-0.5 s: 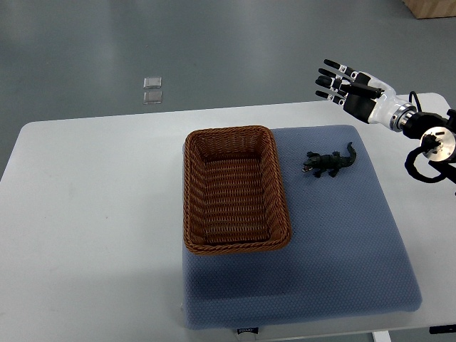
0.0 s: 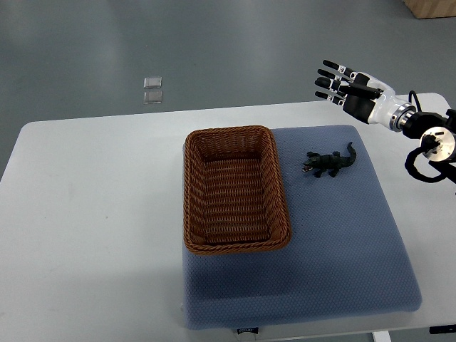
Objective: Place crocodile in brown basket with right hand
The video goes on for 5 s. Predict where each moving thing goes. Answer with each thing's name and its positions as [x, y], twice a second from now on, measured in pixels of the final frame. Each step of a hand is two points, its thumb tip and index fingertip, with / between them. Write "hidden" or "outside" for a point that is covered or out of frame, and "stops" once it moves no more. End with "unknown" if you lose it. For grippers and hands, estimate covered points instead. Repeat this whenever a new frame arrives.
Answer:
toy crocodile: [329, 161] [329, 161] [329, 161] [329, 161] [329, 161] [329, 161] [329, 161] [329, 161] [327, 160] [324, 159] [315, 155]
five-fingered robot hand: [339, 88]/[323, 62] [323, 93]/[315, 61] [306, 99]/[306, 60] [310, 130]/[297, 85] [334, 152]/[302, 114] [353, 161]/[318, 127] [351, 166]/[316, 133] [344, 171]/[310, 139] [342, 171]/[310, 143] [337, 168]/[310, 148] [329, 165]/[308, 148]

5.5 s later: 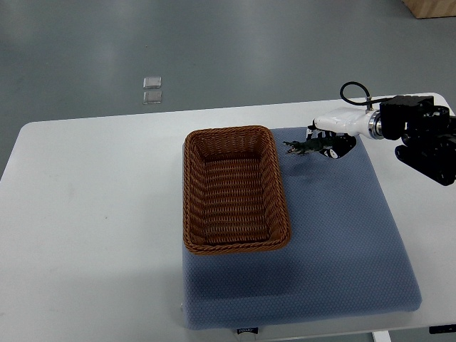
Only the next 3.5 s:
toy crocodile: [312, 144] [307, 140] [306, 139] [294, 137] [258, 142] [222, 146] [222, 160] [226, 167]
five-fingered robot hand: [324, 152]/[307, 138] [317, 148]/[303, 136] [315, 147]/[302, 134] [304, 145]/[291, 131] [271, 150]/[254, 135] [238, 156]/[217, 139] [241, 161]/[208, 126] [252, 143]/[227, 93]

